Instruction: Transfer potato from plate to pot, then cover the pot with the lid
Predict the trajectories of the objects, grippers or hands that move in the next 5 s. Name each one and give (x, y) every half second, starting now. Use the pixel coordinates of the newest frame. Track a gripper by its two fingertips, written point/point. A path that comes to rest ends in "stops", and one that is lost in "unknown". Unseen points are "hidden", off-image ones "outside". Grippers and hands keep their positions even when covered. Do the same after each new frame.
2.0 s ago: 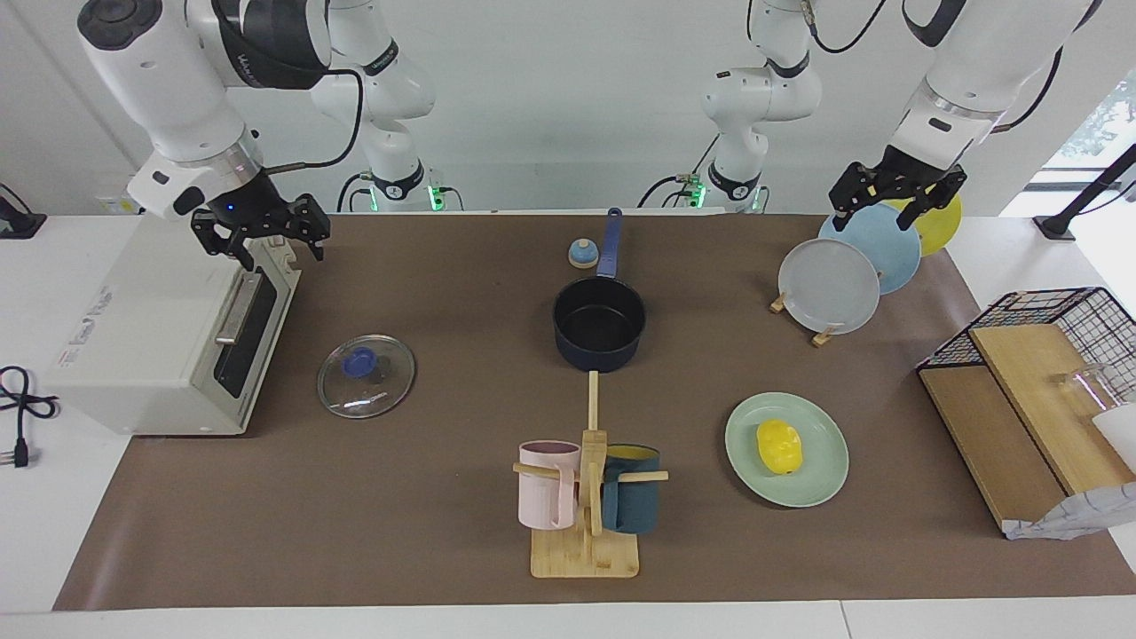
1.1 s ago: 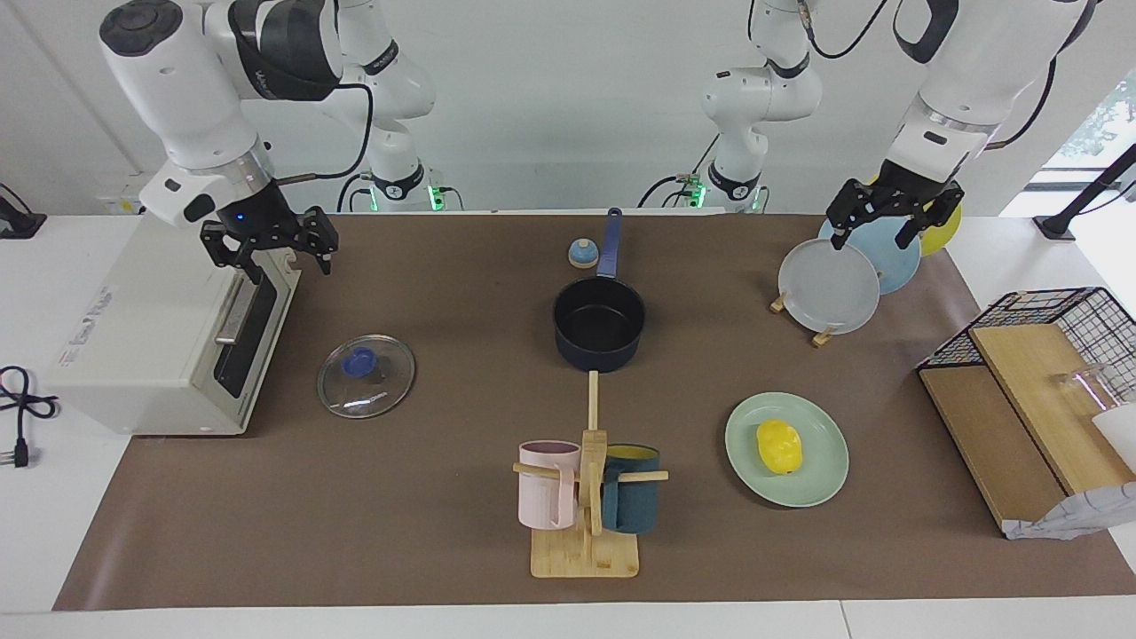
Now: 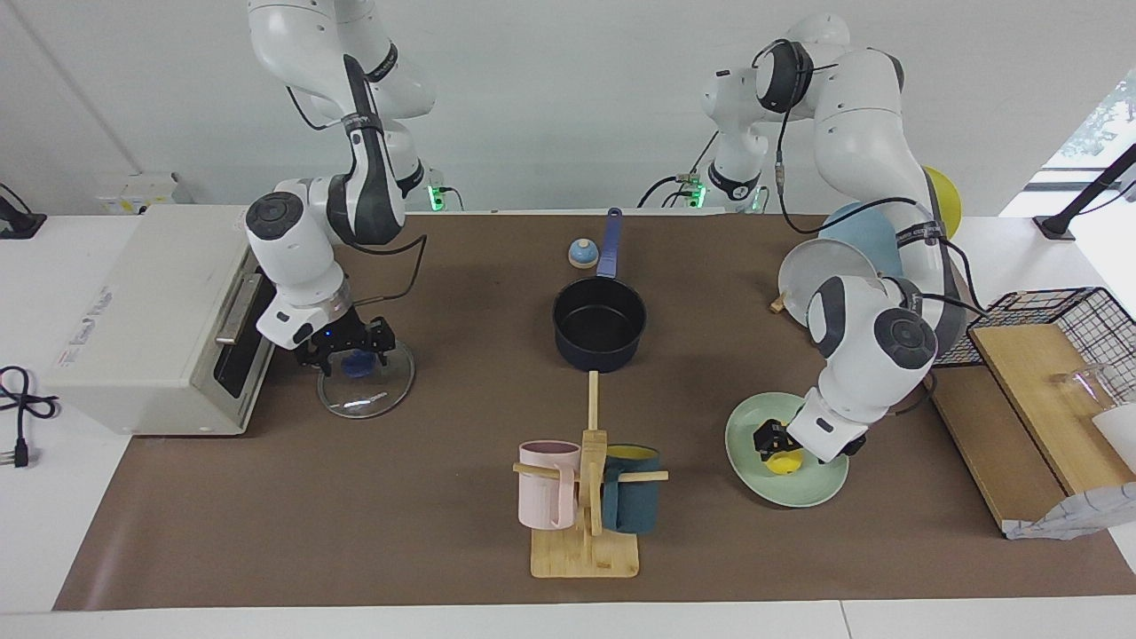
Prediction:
yellow potato: (779, 447) (783, 449) (781, 396) (646, 321) (609, 312) (599, 316) stops
glass lid with blue knob: (366, 376) (366, 376) (364, 376) (365, 359) (367, 346) (369, 344) (395, 340) (442, 333) (490, 324) (580, 311) (603, 319)
robot's left gripper: (767, 458)/(819, 460) (766, 457)/(803, 459) (770, 421)/(806, 417) (622, 319)/(656, 314) (588, 321)/(619, 318) (580, 323)/(610, 321) (579, 327)/(609, 326) (602, 310)/(651, 306) (765, 252)/(821, 252) (839, 222)/(898, 220) (840, 219)/(900, 217)
robot's right gripper: (331, 373)/(383, 363) (333, 373)/(382, 364) (342, 374)/(376, 368) (346, 359)/(383, 350) (345, 346)/(383, 336) (345, 343)/(383, 334) (365, 341)/(403, 331) (425, 327)/(463, 319) (471, 317)/(508, 311) (562, 306)/(598, 300) (589, 316)/(623, 311)

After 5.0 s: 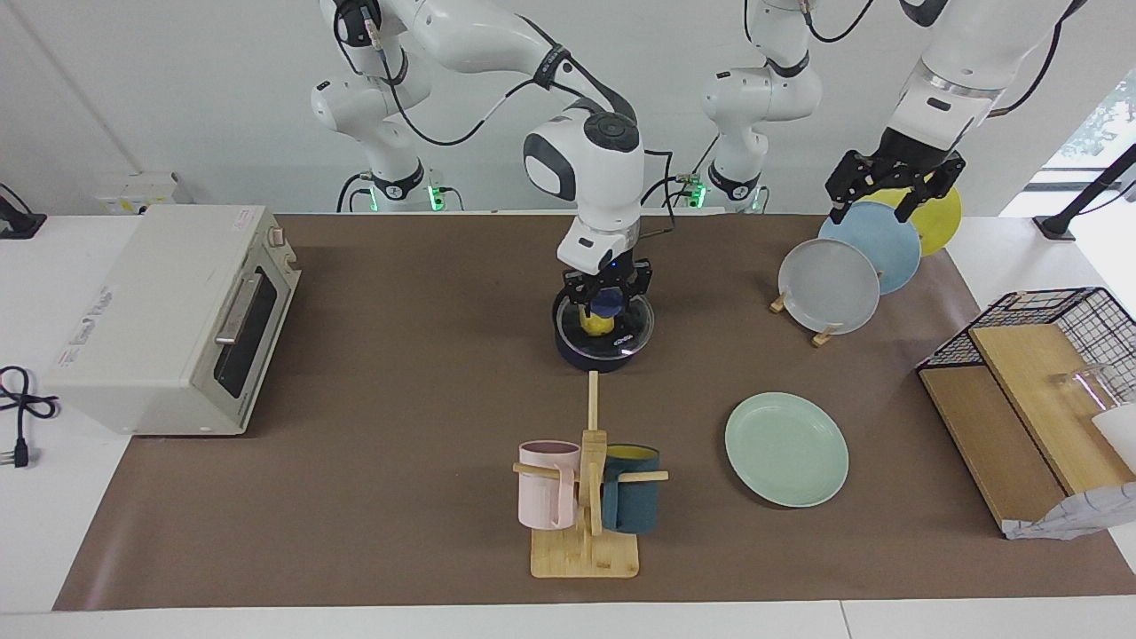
robot's right gripper: (589, 315)/(623, 310) (586, 314)/(619, 309) (585, 305)/(618, 302) (584, 306)/(617, 303) (574, 305)/(623, 300) (457, 289)/(519, 287) (311, 250)/(379, 250) (277, 244)/(343, 244) (262, 244)/(327, 245) stops

